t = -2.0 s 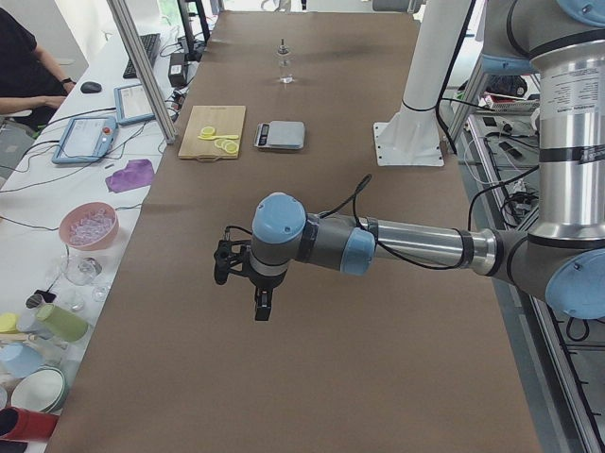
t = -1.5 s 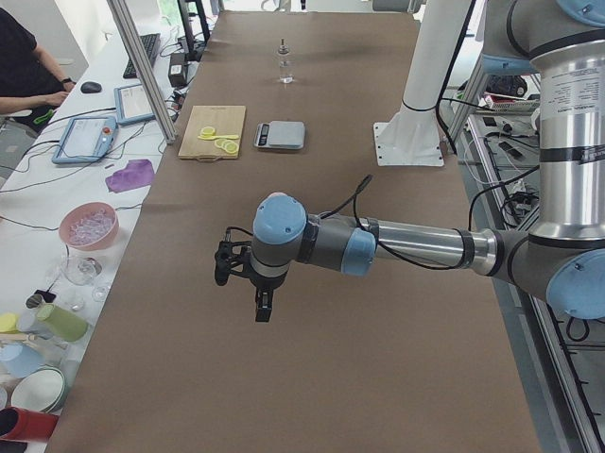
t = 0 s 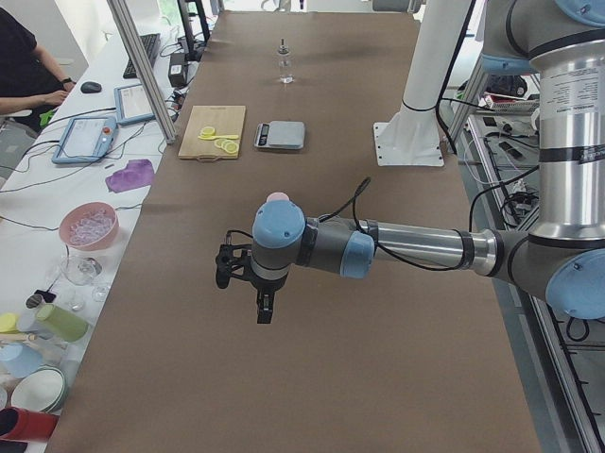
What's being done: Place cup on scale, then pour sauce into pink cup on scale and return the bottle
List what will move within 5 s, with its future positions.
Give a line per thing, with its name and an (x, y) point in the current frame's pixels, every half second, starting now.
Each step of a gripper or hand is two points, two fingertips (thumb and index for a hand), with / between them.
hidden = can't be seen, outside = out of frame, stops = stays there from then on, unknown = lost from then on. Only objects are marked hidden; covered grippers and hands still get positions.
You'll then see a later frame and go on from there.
pink cup: (278, 207) (278, 207) (278, 207) (278, 207) (278, 207) (278, 207) (278, 207) (278, 207) (277, 204) (274, 186) (269, 156)
robot's left gripper: (262, 317)/(265, 282) (257, 300)/(262, 266) (262, 241)/(264, 213) (278, 208)/(277, 185) (275, 212)/(274, 192) (279, 217)/(279, 199) (281, 219)/(281, 204) (279, 219)/(279, 210) (279, 213)/(279, 212) (273, 196)/(273, 195) (268, 156)/(268, 156)

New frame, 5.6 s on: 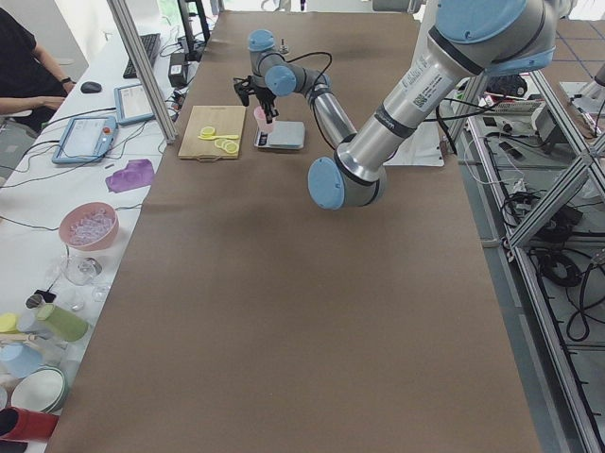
pink cup: (264, 120) (272, 117) (277, 120) (281, 124) stops
robot's left gripper: (270, 121)/(270, 121) (277, 120)/(277, 119) (282, 126)/(281, 125) (287, 127)/(286, 126) (292, 127)/(285, 118) (293, 123)/(284, 108) (289, 131)/(280, 116) (288, 140)/(279, 124) (288, 150)/(278, 135) stops
robot's right gripper: (305, 11)/(304, 3) (305, 11)/(304, 3) (305, 11)/(304, 3) (305, 11)/(304, 3) (305, 11)/(305, 2) (306, 10)/(305, 3) (305, 11)/(305, 3) (305, 26)/(308, 20) (310, 30)/(311, 24) (311, 40)/(312, 32) (311, 50)/(311, 40)

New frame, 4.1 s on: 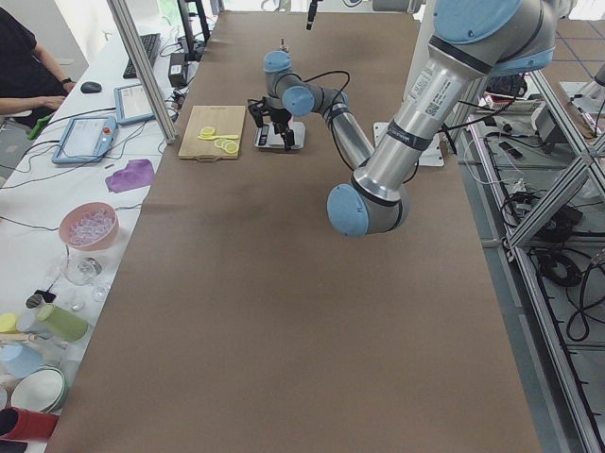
human hand on the left: (67, 98)/(69, 103) (66, 97)/(68, 101) (66, 95)/(67, 100) (65, 93)/(66, 98) (62, 99)/(63, 104) (60, 104)/(61, 109) (58, 106)/(59, 111) (58, 99)/(61, 105) stops
human hand on the right: (69, 93)/(74, 92) (71, 87)/(77, 87) (73, 82)/(79, 82) (76, 77)/(82, 77) (77, 76)/(84, 76) (79, 75)/(85, 74) (79, 73)/(85, 72) (74, 69)/(79, 70) (69, 65)/(74, 69) stops
robot's right gripper: (310, 31)/(311, 25) (312, 43)/(312, 34) (310, 51)/(310, 41) (308, 55)/(306, 48) (306, 63)/(304, 53) (302, 64)/(300, 54) (299, 68)/(296, 56) (296, 71)/(294, 59) (294, 70)/(291, 58) (289, 70)/(287, 59) (286, 72)/(284, 61)

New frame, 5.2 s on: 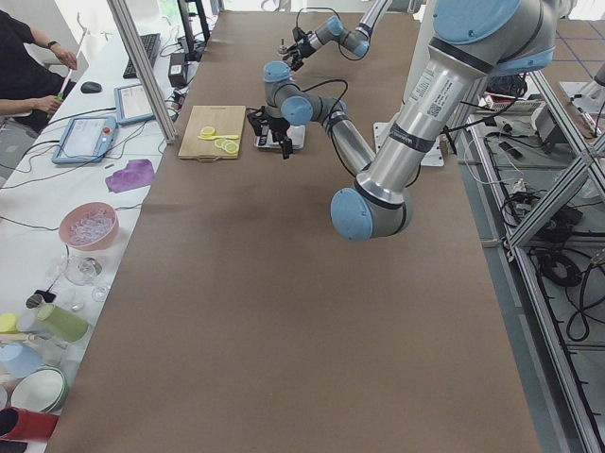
clear glass sauce bottle: (285, 64) (285, 64) (285, 64) (285, 64) (282, 56) (279, 48) (276, 41) (279, 48) (283, 54) (288, 58) (289, 61)
human hand on the right: (69, 65)/(75, 69) (70, 72)/(76, 76) (70, 77)/(75, 80) (70, 81)/(75, 84) (70, 82)/(75, 84) (70, 83)/(75, 85) (70, 84)/(75, 85) stops
robot's right gripper: (286, 72)/(284, 61) (285, 73)/(283, 62) (284, 72)/(282, 62) (283, 72)/(282, 62) (282, 71)/(281, 63) (277, 62)/(276, 55) (276, 53)/(275, 46) (275, 56)/(274, 46) (282, 65)/(281, 53) (286, 69)/(284, 57) (287, 72)/(285, 59)

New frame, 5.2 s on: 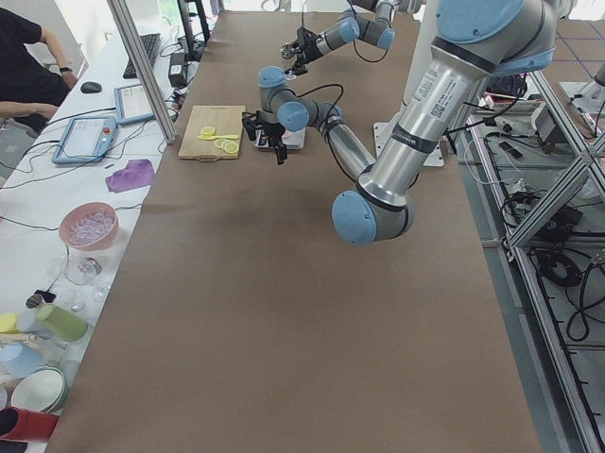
clear glass sauce bottle: (289, 61) (292, 63) (291, 68) (290, 73) (289, 79) (288, 86) (287, 93) (286, 98) (284, 95) (283, 93) (282, 90)
robot's left gripper: (281, 164)/(273, 148) (278, 168)/(270, 151) (276, 170)/(268, 153) (276, 173)/(268, 156) (275, 180)/(267, 163) (273, 181)/(266, 164) (273, 182)/(266, 165) (273, 184)/(265, 167) (272, 185)/(265, 168) (270, 189)/(263, 171) (268, 191)/(261, 173)
robot's right gripper: (286, 72)/(284, 59) (288, 73)/(286, 59) (290, 73)/(288, 57) (290, 73)/(287, 58) (287, 84)/(284, 70) (286, 94)/(283, 80) (286, 104)/(282, 91) (285, 104)/(281, 91) (282, 99)/(278, 86) (279, 94)/(276, 80) (278, 91)/(275, 78)

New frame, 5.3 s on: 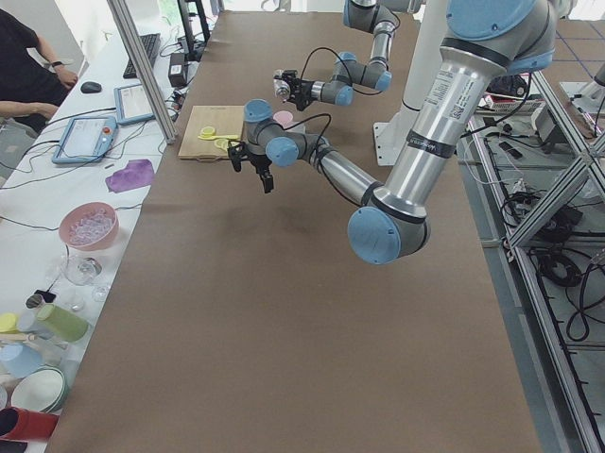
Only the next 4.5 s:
clear glass sauce bottle: (282, 89) (281, 87) (279, 84) (277, 80) (276, 79) (278, 81) (280, 83) (280, 79) (278, 67) (275, 55)
robot's right gripper: (278, 91)/(275, 78) (277, 89)/(275, 76) (275, 87)/(273, 74) (271, 83)/(270, 70) (270, 82)/(269, 69) (272, 86)/(271, 72) (275, 94)/(274, 79) (277, 89)/(275, 73) (275, 75)/(273, 60) (272, 65)/(271, 52)

